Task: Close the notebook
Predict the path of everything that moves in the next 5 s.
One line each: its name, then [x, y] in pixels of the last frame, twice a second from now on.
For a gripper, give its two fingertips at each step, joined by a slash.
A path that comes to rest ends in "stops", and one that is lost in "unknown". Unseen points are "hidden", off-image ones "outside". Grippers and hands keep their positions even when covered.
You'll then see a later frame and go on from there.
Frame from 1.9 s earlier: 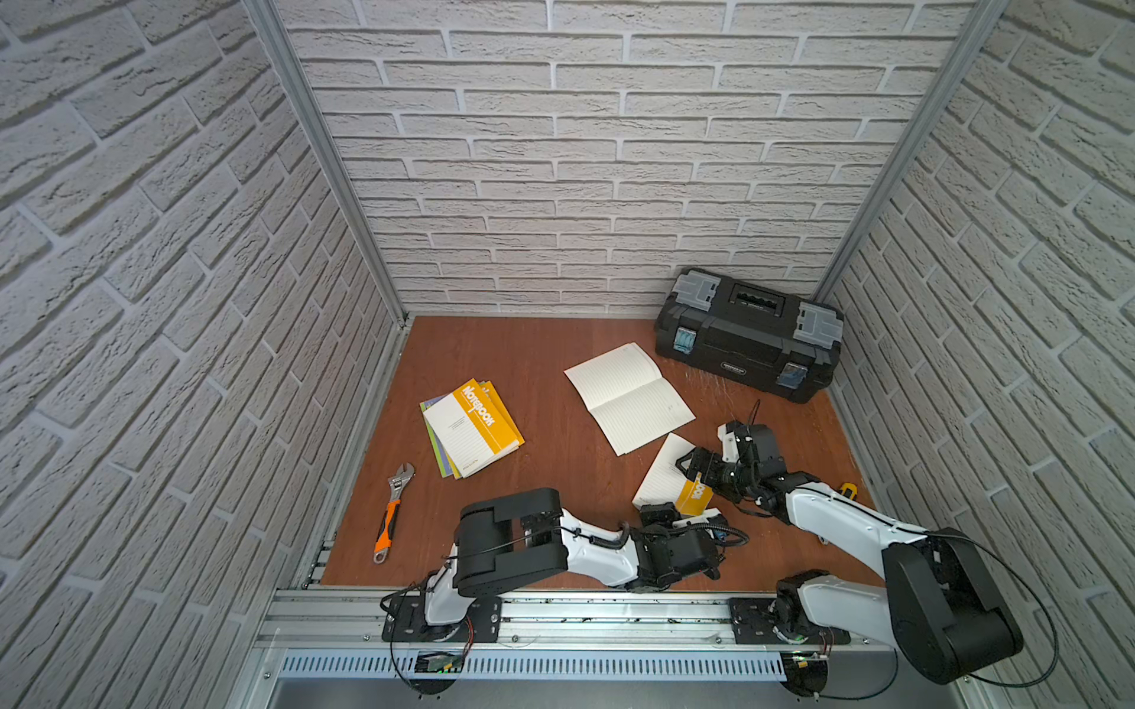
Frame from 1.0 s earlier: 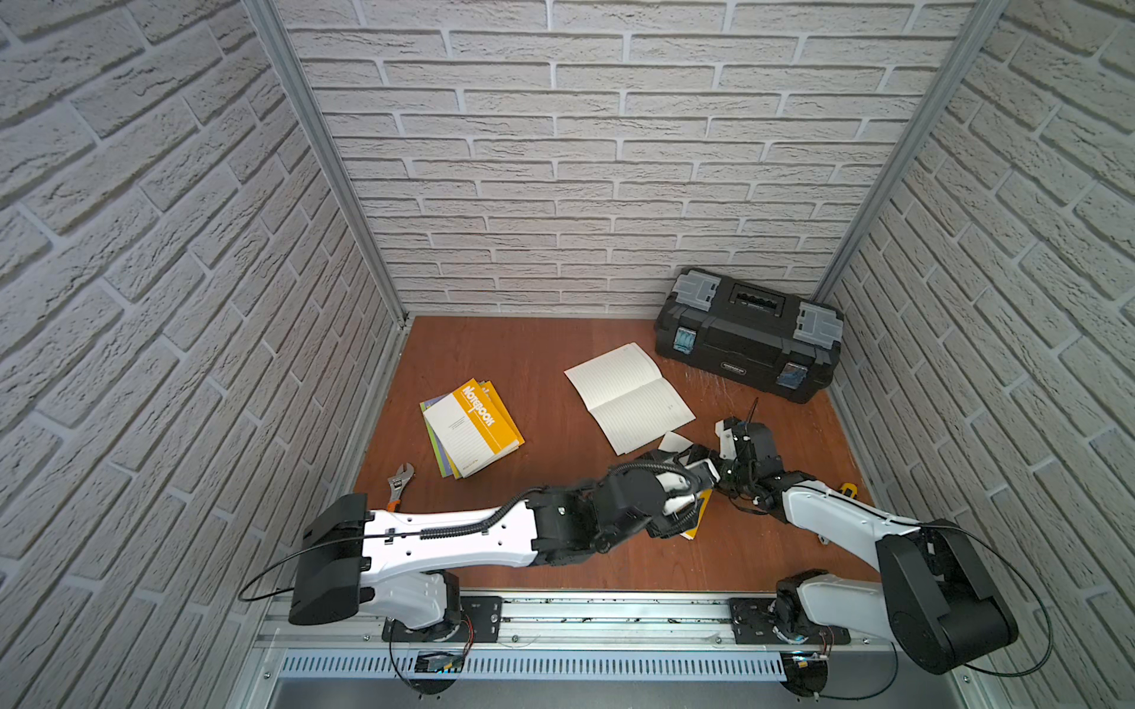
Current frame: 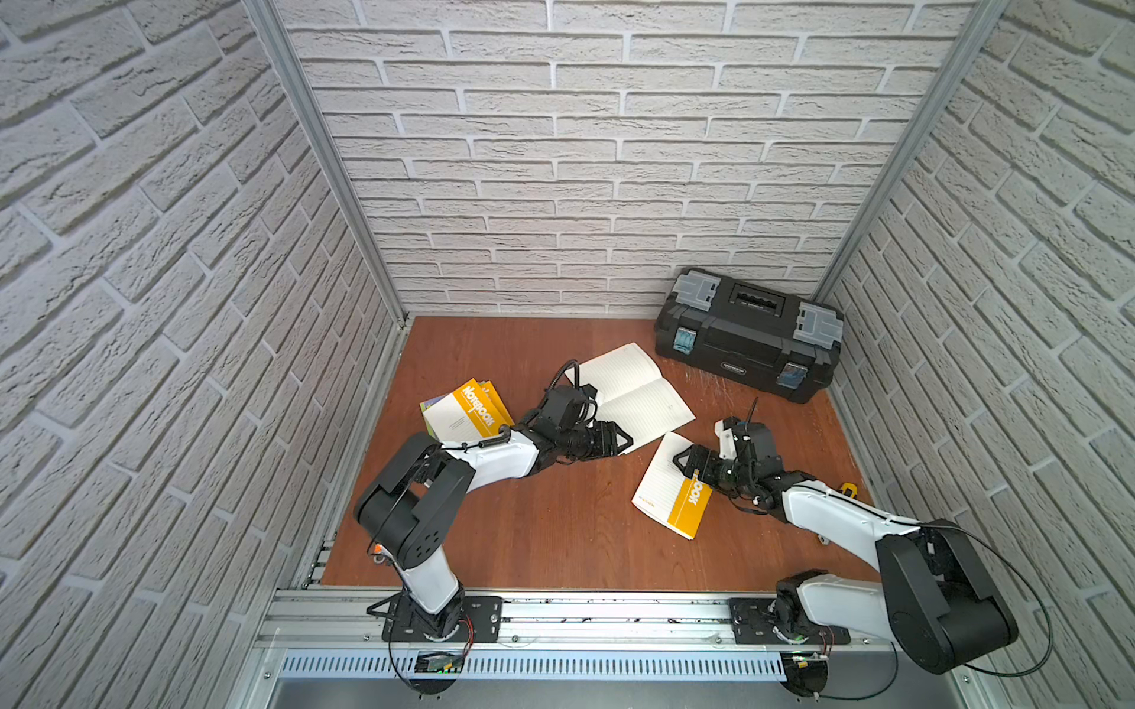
white and orange notebook: [676, 484] [676, 484] [676, 484] [676, 484] [676, 484] [679, 482] [686, 481] [650, 451] [603, 414] [543, 390] [498, 390]
robot's left gripper: [613, 447]/[632, 442] [621, 464]/[639, 457] [630, 468]/[647, 461] [642, 476]/[658, 470] [656, 476]/[666, 473] [658, 480]/[659, 479] [671, 476]/[672, 475] [677, 451]/[678, 450] [623, 417]/[624, 416] [520, 394]/[521, 394] [479, 396]/[480, 395]
robot's right gripper: [675, 459]/[704, 474] [673, 457]/[702, 471] [672, 457]/[701, 470] [672, 457]/[701, 471] [672, 457]/[701, 470] [672, 457]/[700, 471] [682, 440]/[712, 451] [689, 445]/[720, 455] [688, 444]/[719, 455] [678, 448]/[707, 459] [673, 447]/[701, 458]

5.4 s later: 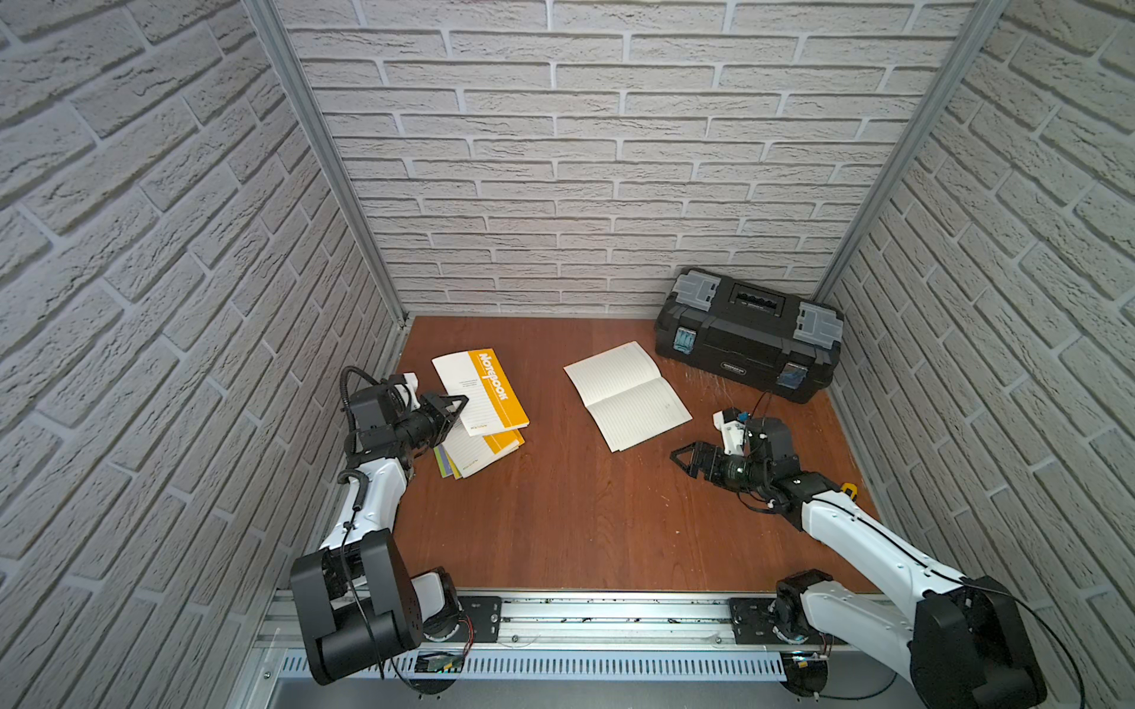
white and orange notebook: [481, 392] [479, 404] [475, 427] stops
robot's left gripper: [465, 400]/[465, 399] [464, 413]/[464, 412] [461, 427]/[461, 426] [450, 447]/[456, 437] [430, 452]/[449, 431] [463, 412]/[482, 396] [511, 354]/[526, 341] [547, 355]/[562, 344] [557, 376]/[570, 364] [566, 380]/[574, 368] [575, 374]/[583, 363]
robot's right gripper: [671, 455]/[698, 466] [670, 456]/[697, 466] [670, 457]/[696, 467] [669, 457]/[695, 467] [668, 458]/[694, 468] [654, 432]/[680, 442] [627, 396]/[655, 408] [630, 405]/[659, 419] stops

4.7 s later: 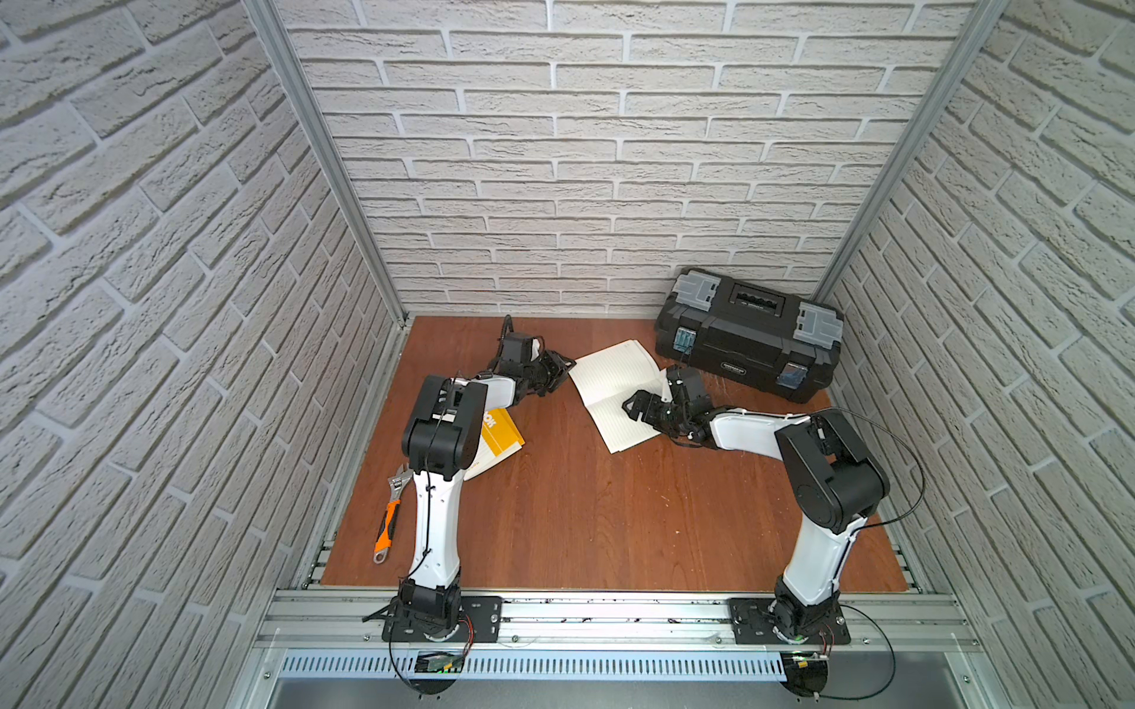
white and orange notebook: [628, 395] [630, 393] [630, 392] [630, 392] [636, 404] [644, 418] [640, 418] [649, 443] [658, 468] [661, 477] [661, 486]
robot's left gripper: [569, 374]/[577, 363] [575, 375]/[583, 364] [581, 376]/[588, 366] [588, 374]/[590, 371] [600, 378]/[601, 378] [607, 394]/[607, 394] [605, 411]/[605, 411] [621, 448]/[622, 449] [656, 487]/[656, 487] [661, 499]/[661, 499] [663, 499]/[663, 499]
robot's right gripper: [624, 405]/[651, 418] [624, 405]/[651, 418] [624, 405]/[650, 418] [624, 405]/[650, 418] [624, 408]/[651, 421] [643, 385]/[672, 396] [673, 405]/[705, 417] [681, 417]/[713, 429] [676, 416]/[707, 427] [652, 415]/[681, 425] [645, 451]/[675, 461]

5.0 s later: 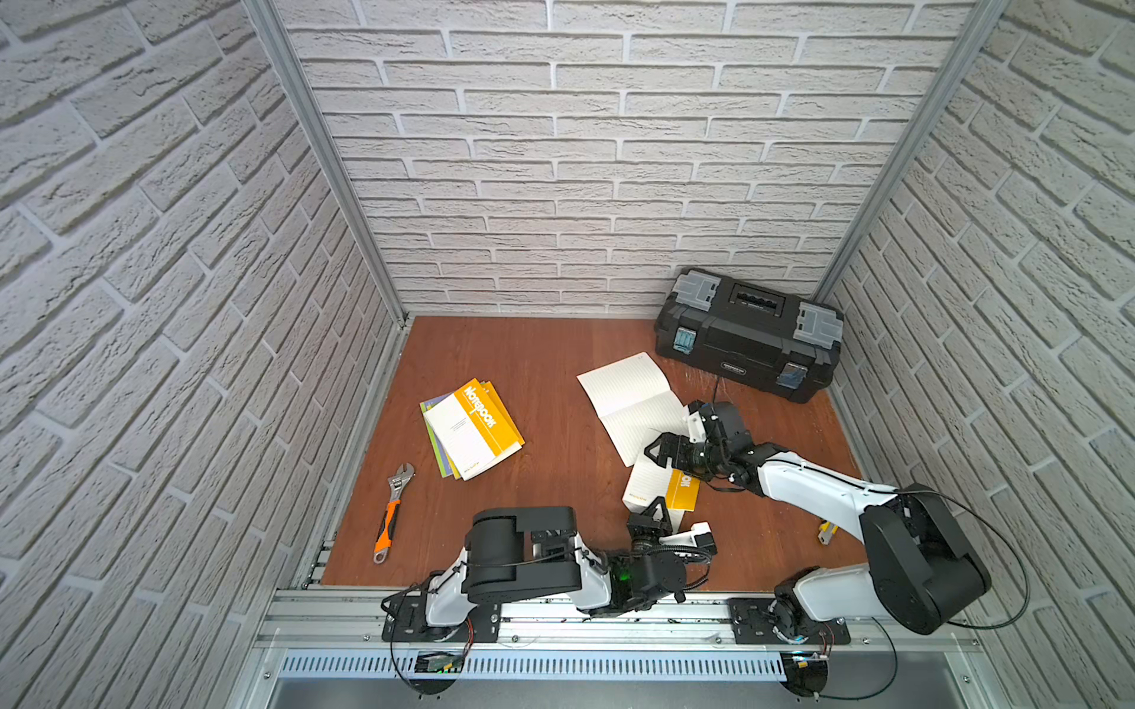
white and orange notebook: [661, 486] [661, 489] [659, 494] [656, 498] [656, 498] [656, 498] [656, 498] [657, 498] [661, 498] [642, 479] [594, 438]
robot's left gripper: [663, 499]/[663, 499] [663, 491]/[667, 507] [667, 487]/[679, 523] [593, 411]/[631, 446] [593, 449]/[616, 443] [603, 464]/[619, 452] [615, 479]/[629, 470] [631, 480]/[642, 473] [640, 482]/[641, 482] [653, 480]/[654, 480] [651, 445]/[652, 445]
robot's right gripper: [645, 451]/[675, 461] [645, 454]/[674, 465] [645, 455]/[675, 466] [645, 456]/[675, 466] [645, 456]/[675, 467] [645, 456]/[675, 467] [645, 456]/[675, 467] [644, 456]/[674, 466] [645, 456]/[674, 466] [658, 438]/[690, 446] [664, 442]/[696, 450]

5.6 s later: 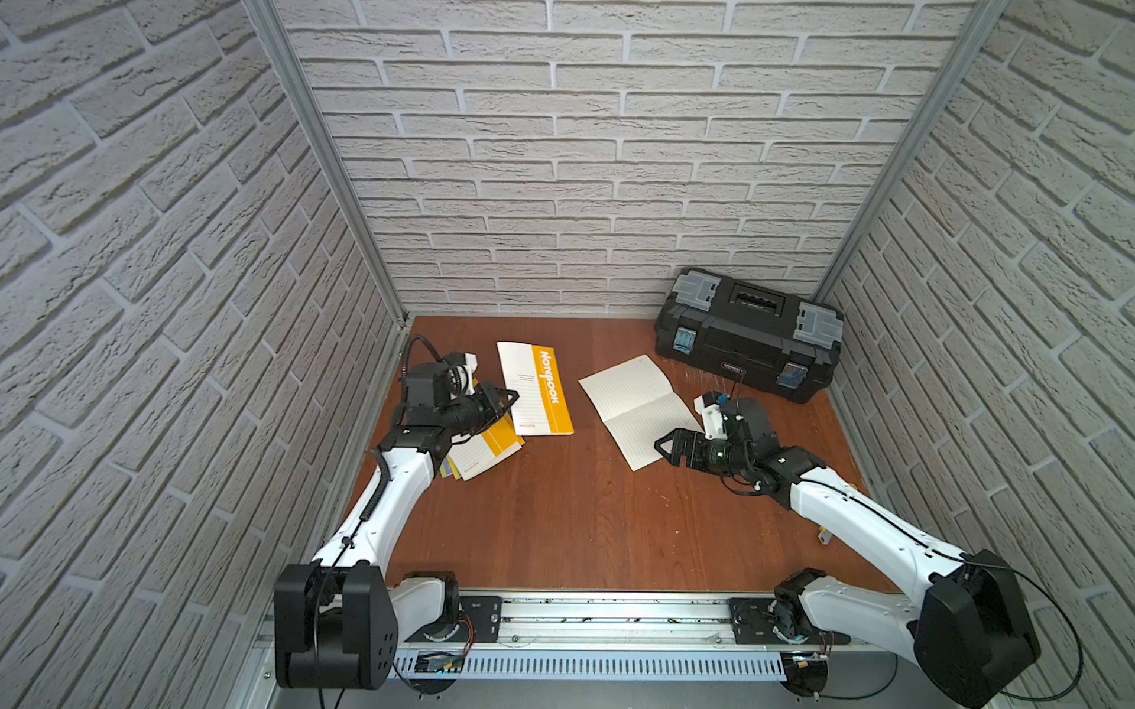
white and orange notebook: [536, 388] [514, 402] [493, 416] [475, 427] stops
robot's left gripper: [517, 396]/[518, 395] [465, 415]/[465, 414] [457, 425]/[458, 425] [457, 433]/[457, 432] [451, 442]/[452, 439] [433, 462]/[449, 437] [433, 417]/[457, 394] [531, 397]/[550, 380] [564, 409]/[579, 394] [582, 403]/[595, 389] [592, 401]/[601, 388]
robot's right gripper: [656, 445]/[687, 452] [651, 453]/[682, 460] [650, 453]/[680, 460] [650, 453]/[679, 461] [650, 455]/[679, 463] [650, 454]/[679, 462] [630, 415]/[657, 424] [631, 430]/[660, 440] stops

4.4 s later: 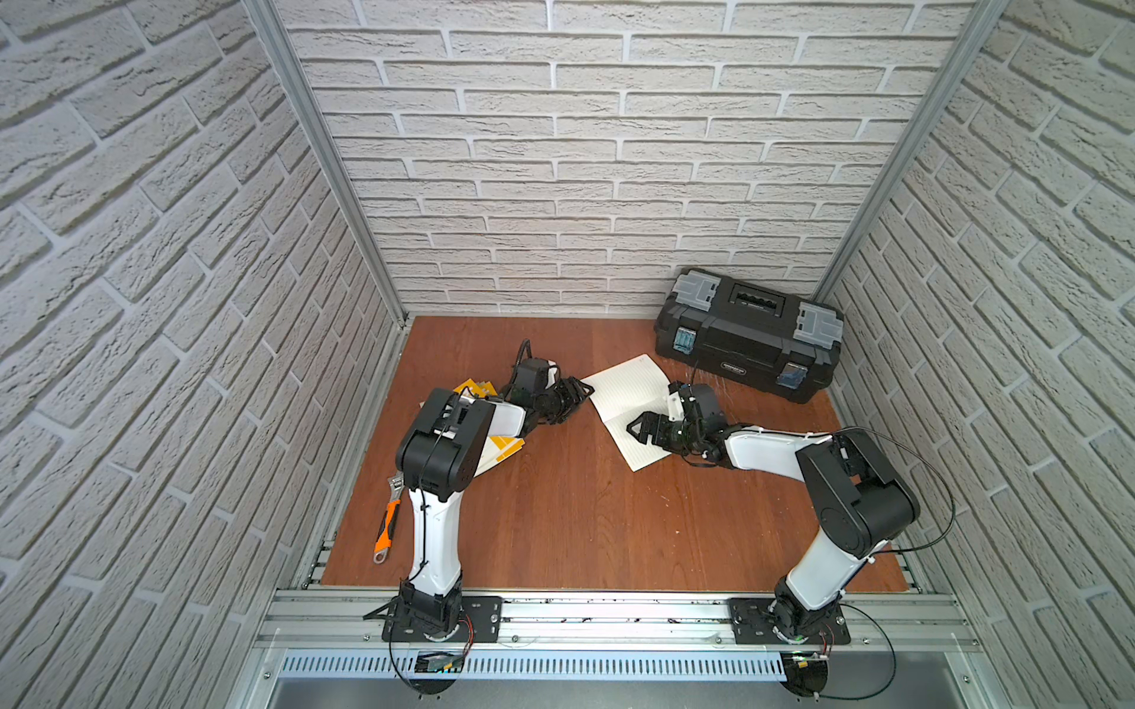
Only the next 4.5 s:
white and orange notebook: [638, 409] [638, 409] [638, 409] [638, 409] [630, 397] [622, 388] [625, 412] [635, 432] [642, 440] [649, 444]
robot's left gripper: [580, 404]/[593, 390] [590, 401]/[600, 388] [598, 399]/[604, 389] [608, 401]/[608, 401] [615, 394]/[616, 394] [601, 376]/[602, 376] [589, 408]/[590, 409] [626, 454]/[627, 454] [642, 467]/[642, 468] [643, 464]/[643, 464]
robot's right gripper: [629, 427]/[656, 437] [628, 427]/[655, 437] [627, 427]/[654, 436] [626, 426]/[653, 435] [632, 427]/[659, 436] [646, 410]/[674, 419] [659, 421]/[689, 431] [677, 406]/[705, 420] [662, 391]/[686, 405] [633, 413]/[658, 425]

